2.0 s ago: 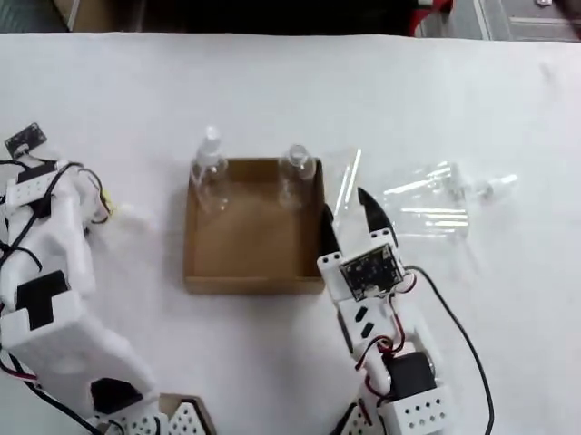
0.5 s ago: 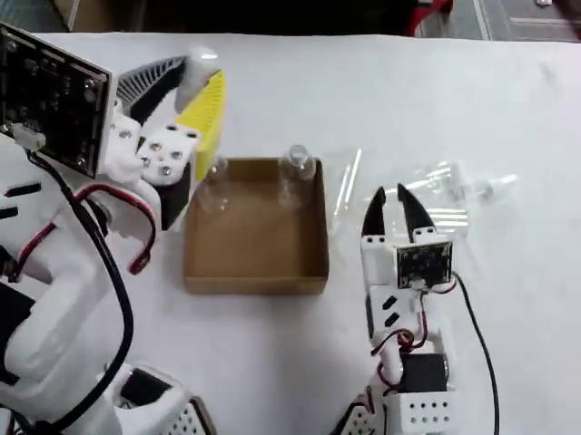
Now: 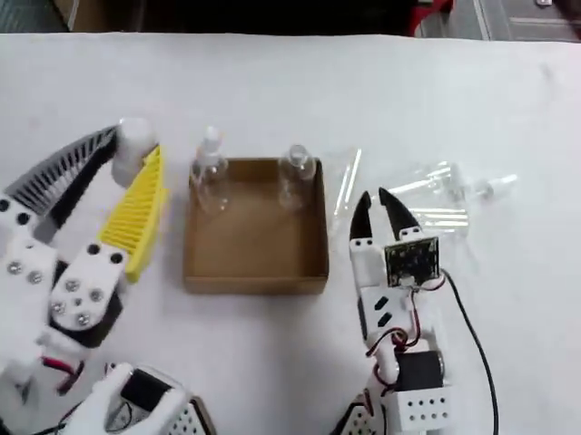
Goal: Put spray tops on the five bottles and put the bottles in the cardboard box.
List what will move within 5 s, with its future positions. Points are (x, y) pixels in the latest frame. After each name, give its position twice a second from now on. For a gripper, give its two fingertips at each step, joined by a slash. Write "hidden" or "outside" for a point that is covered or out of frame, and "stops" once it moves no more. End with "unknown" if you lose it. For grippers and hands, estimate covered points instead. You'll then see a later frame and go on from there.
white spray top: (133, 150) (231, 81) (293, 44) (296, 56) (298, 67) (295, 70) (293, 90) (298, 116) (303, 138) (301, 144) (301, 145)
left gripper: (118, 126)/(159, 145) (218, 63)/(251, 73) (284, 30)/(311, 39) (287, 41)/(313, 49) (290, 51)/(315, 60) (287, 55)/(312, 62) (286, 75)/(309, 82) (292, 99)/(318, 108) (298, 115)/(330, 127) (276, 102)/(321, 114) (147, 65)/(206, 69)

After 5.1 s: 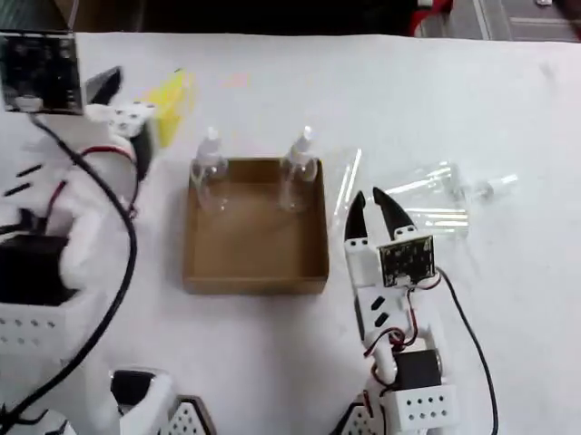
clear plastic bottle: (427, 220) (427, 220) (427, 220) (427, 220) (427, 220) (427, 220) (427, 220) (427, 219) (441, 222) hidden hidden
left gripper: (120, 67)/(182, 70) (76, 136)/(132, 133) (72, 182)/(118, 174) (89, 184)/(128, 174) stops
right gripper: (361, 190)/(374, 187) (383, 185)/(396, 183) (395, 182)/(407, 181) (372, 191)/(385, 188) (369, 222)/(379, 214) (380, 229)/(385, 218) (385, 229)/(388, 213) (385, 228)/(389, 214) (398, 227)/(401, 214) (392, 214)/(398, 202) (341, 201)/(350, 191)

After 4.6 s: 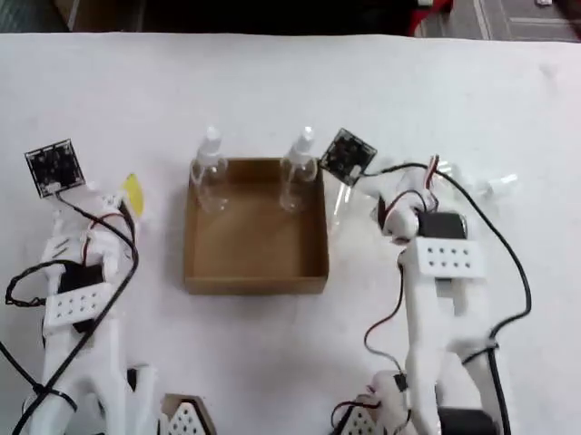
clear plastic bottle: hidden hidden (294, 205) (266, 185) (260, 180) (255, 174) (254, 169) (257, 164) (257, 167) (259, 180) (259, 181)
right gripper: (390, 210)/(397, 198) (323, 197)/(334, 188) (258, 174)/(272, 167) (235, 150)/(247, 146) (231, 144)/(242, 141) (228, 138)/(238, 135) (227, 133)/(237, 131) (231, 126)/(241, 123) (231, 124)/(244, 121) (232, 125)/(256, 116) (243, 123)/(267, 113)

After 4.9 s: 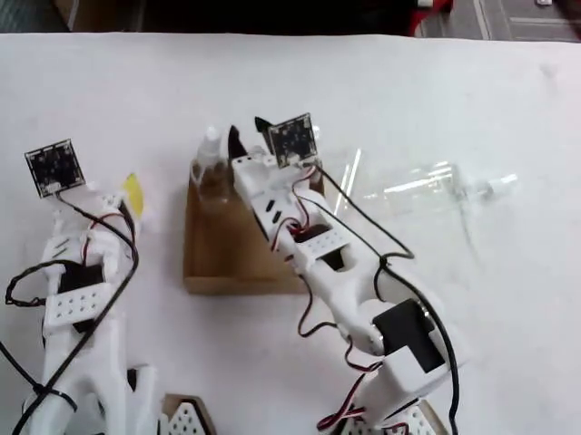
left gripper: (93, 184)/(132, 173) (93, 184)/(132, 173) (93, 184)/(132, 174) (85, 182)/(124, 172) (68, 186)/(105, 186) (63, 209)/(92, 230) (57, 184)/(81, 204) (69, 163)/(95, 176) (78, 166)/(100, 182) (59, 200)/(74, 224) (76, 214)/(87, 243)
right gripper: (232, 125)/(255, 116) (287, 114)/(317, 101) (359, 140)/(390, 132) (419, 192)/(447, 195) (424, 194)/(451, 200) (423, 196)/(450, 201) (412, 198)/(440, 200) (407, 198)/(435, 199) stops

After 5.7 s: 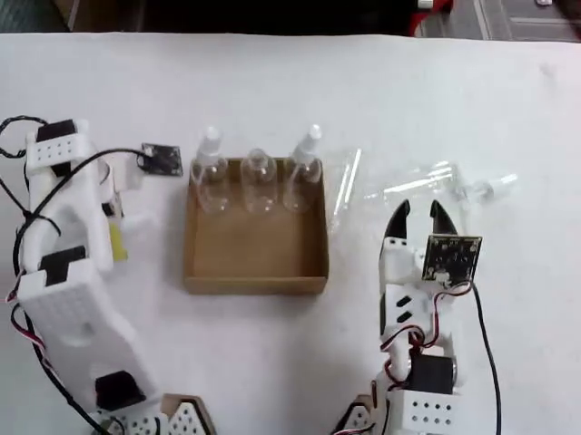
white spray top: (132, 223) (138, 227) (133, 232) (87, 252) (61, 260) hidden hidden hidden hidden hidden hidden
left gripper: (114, 224)/(123, 258) (123, 227)/(131, 266) (119, 223)/(122, 241) (66, 246)/(72, 264) (29, 245)/(35, 263) (54, 231)/(67, 255) (67, 236)/(84, 264) (66, 240)/(78, 258) (52, 218)/(64, 232) (32, 188)/(46, 202) (64, 192)/(82, 206)

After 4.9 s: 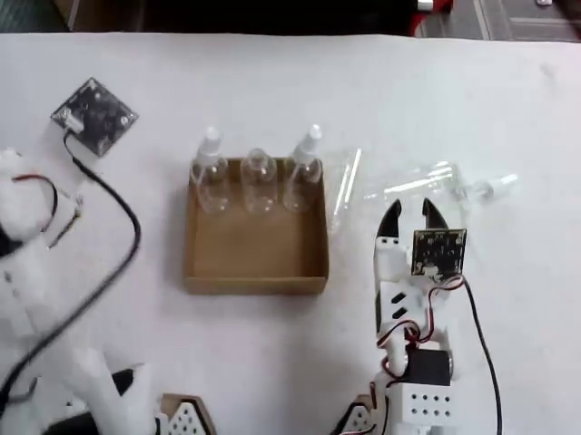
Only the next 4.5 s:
white spray top: hidden hidden (182, 138) (220, 101) (245, 73) (243, 66) (233, 64) (235, 69) (244, 83) (247, 92)
left gripper: (60, 196)/(77, 211) (80, 179)/(103, 186) (149, 140)/(174, 146) (212, 86)/(239, 92) (235, 57)/(261, 62) (234, 53)/(258, 56) (224, 51)/(248, 53) (226, 58)/(248, 58) (235, 72)/(256, 71) (239, 82)/(261, 80)

